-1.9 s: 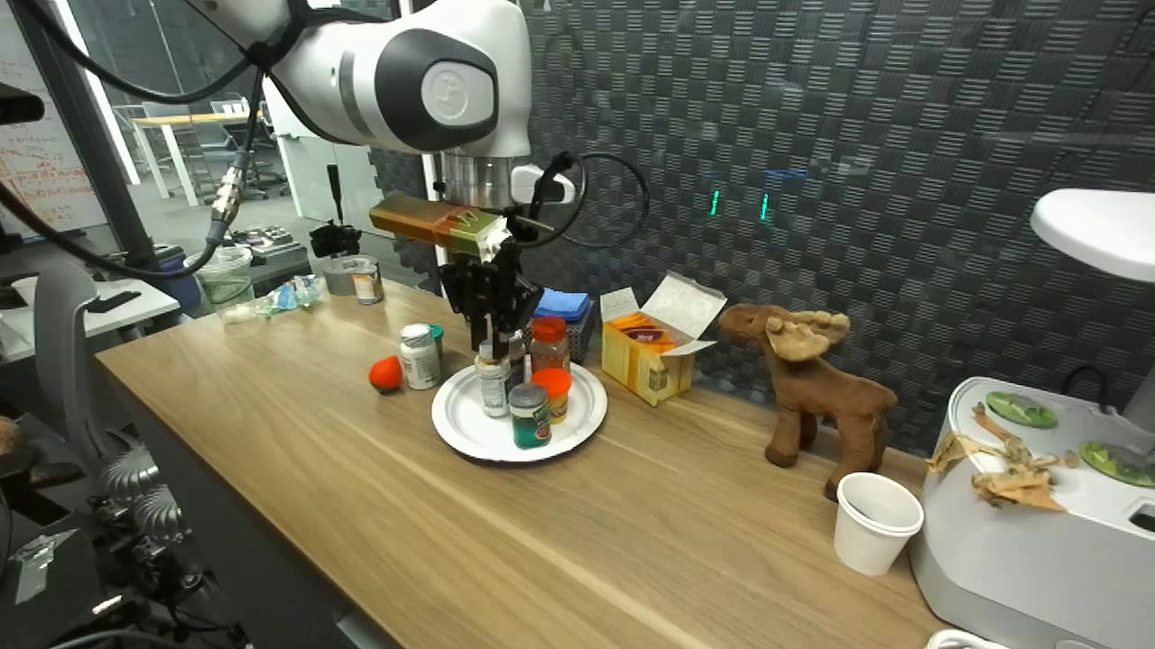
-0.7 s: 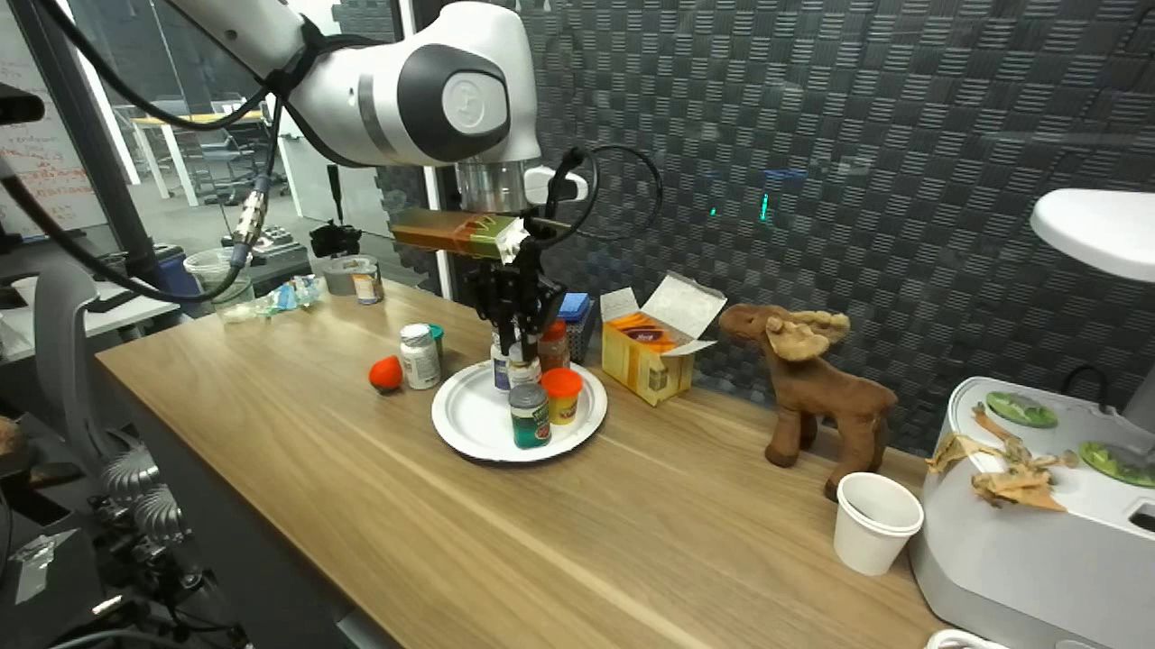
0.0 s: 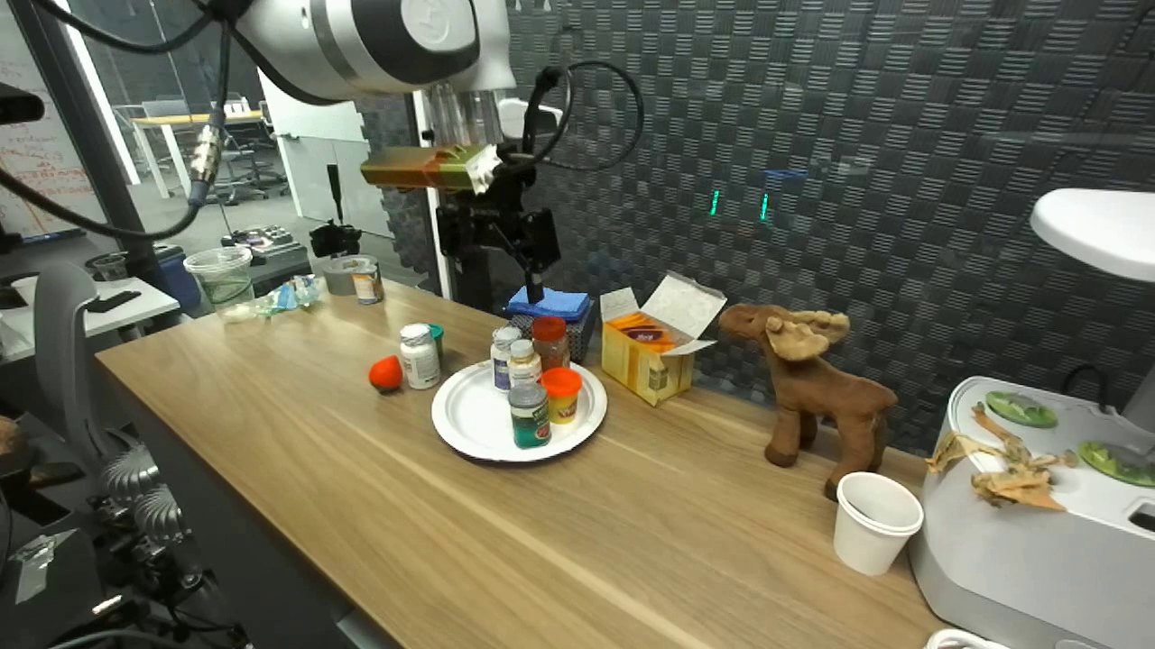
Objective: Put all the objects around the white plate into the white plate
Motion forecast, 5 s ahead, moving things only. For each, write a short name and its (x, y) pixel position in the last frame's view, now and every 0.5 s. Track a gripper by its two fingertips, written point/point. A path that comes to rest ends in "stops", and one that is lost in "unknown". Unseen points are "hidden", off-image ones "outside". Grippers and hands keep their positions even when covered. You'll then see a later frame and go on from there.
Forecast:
wide white pill bottle: (419, 357) (419, 357) (419, 357) (419, 357) (419, 357) (418, 357) (422, 355) (431, 352) (440, 349) (455, 361) (474, 381)
gripper: (537, 304)/(479, 294) (462, 268)/(402, 258) (424, 301)/(365, 291) (429, 327)/(371, 315) (437, 338)/(381, 326) (432, 343)/(394, 334) (431, 336)/(405, 330) (441, 317)/(414, 310) (448, 316)/(421, 307) (470, 350)/(443, 339) (494, 374)/(466, 363)

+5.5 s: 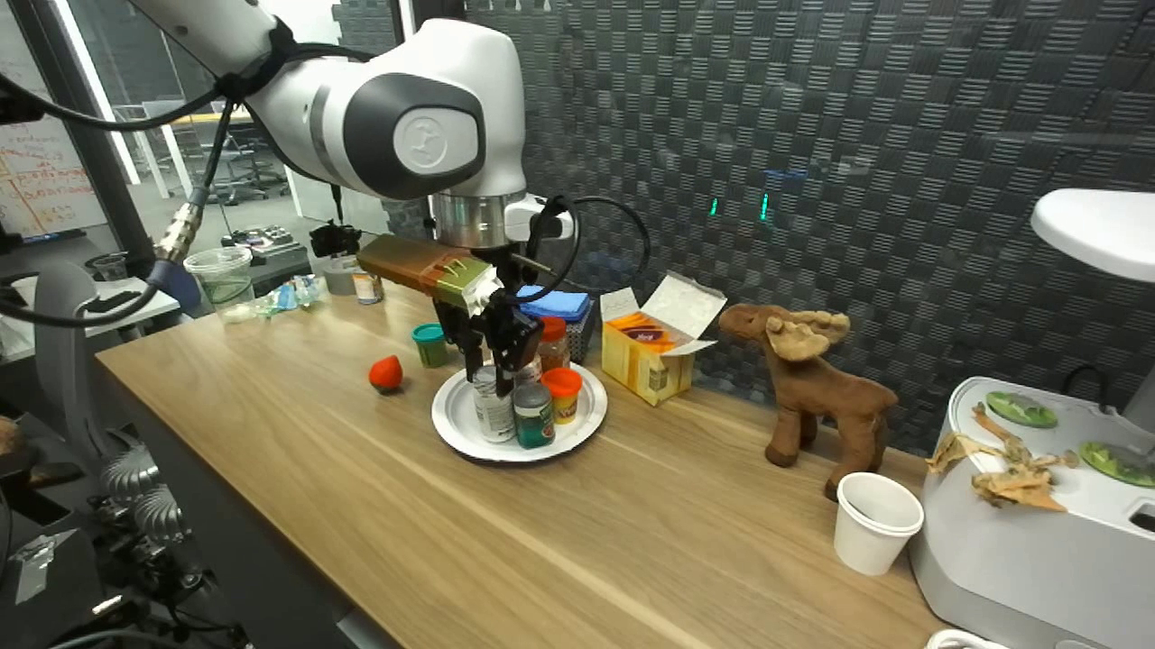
gripper: (504, 392)/(477, 380) (526, 386)/(480, 366) (521, 323)/(463, 299) (494, 294)/(435, 272) (495, 301)/(436, 278) (490, 301)/(437, 279) (452, 273)/(412, 267) (452, 263)/(412, 258) (465, 301)/(421, 293) (458, 321)/(414, 309) (448, 332)/(405, 320)

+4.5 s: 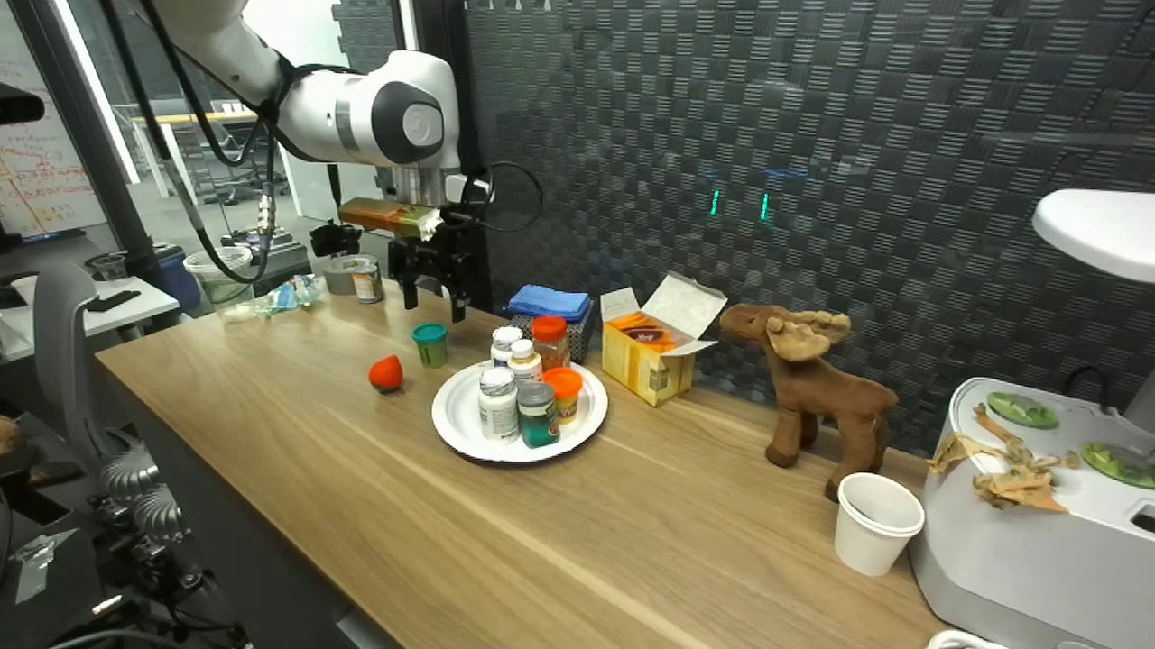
wide white pill bottle: (498, 402) (498, 402) (498, 402) (498, 402) (498, 402) (498, 402) (506, 405) (520, 409) stops
green tub with teal lid: (430, 344) (430, 344) (429, 344) (428, 344) (428, 347) (424, 360) (431, 366) (441, 372) (455, 379) (475, 395) (490, 407)
green can with grey lid: (536, 415) (536, 415) (536, 415) (536, 415) (536, 415) (536, 415) (545, 416) (559, 418) stops
gripper: (459, 320)/(415, 309) (448, 331)/(405, 319) (449, 343)/(407, 330) (440, 347)/(416, 339) (439, 346)/(421, 338) (431, 366)/(416, 356) (441, 374)/(430, 359) (446, 376)/(436, 358) (455, 382)/(447, 362) (490, 417)/(483, 395) (495, 422)/(489, 397)

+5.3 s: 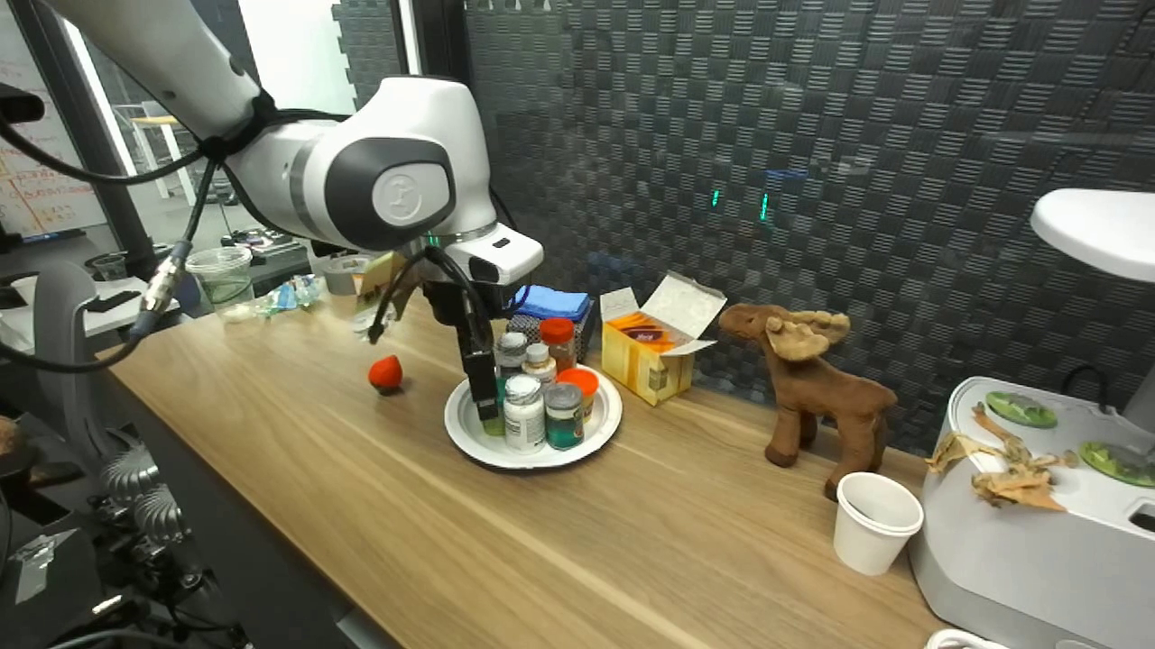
red toy strawberry: (386, 373) (386, 373) (386, 373) (386, 373) (386, 373) (386, 373) (385, 374) (379, 369) (411, 365) (457, 364) (484, 372)
gripper: (490, 417)/(481, 381) (445, 373)/(443, 341) (430, 350)/(417, 323) (429, 355)/(405, 330) (412, 367)/(385, 346) (409, 375)/(379, 355) (408, 384)/(385, 369) (392, 383)/(377, 372) (415, 367)/(409, 355) (479, 376)/(476, 363) (497, 373)/(493, 360)

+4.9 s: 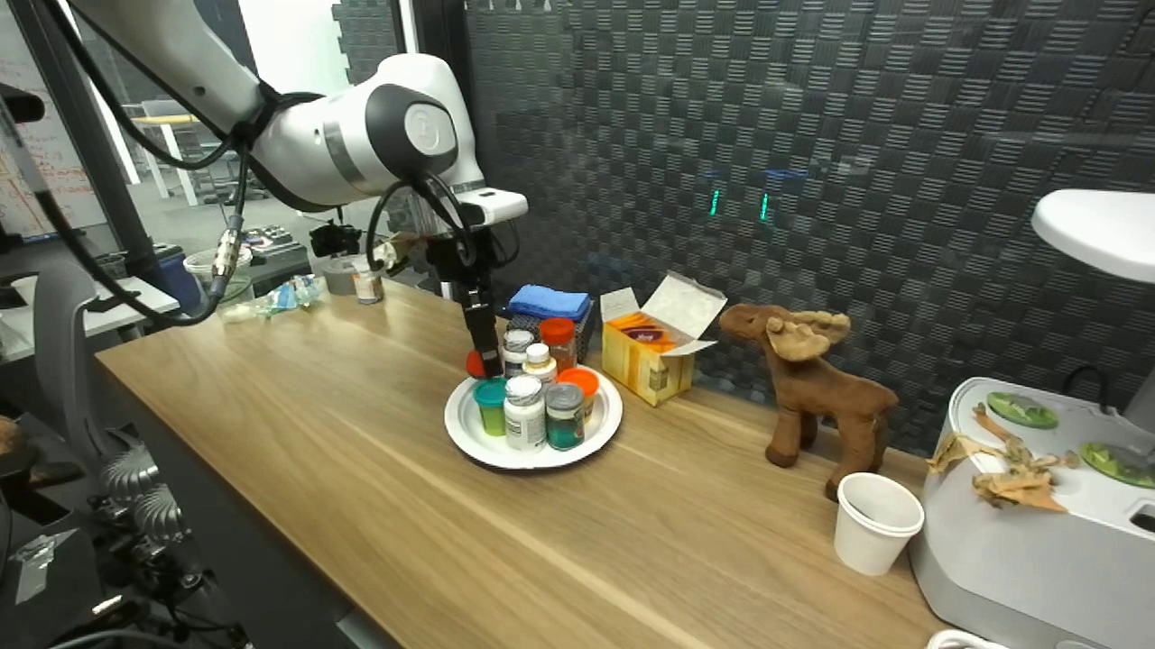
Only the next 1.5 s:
red toy strawberry: (482, 364) (487, 388) stops
gripper: (496, 374)/(493, 361) (499, 366)/(492, 347) (477, 345)/(467, 328) (439, 284)/(412, 273)

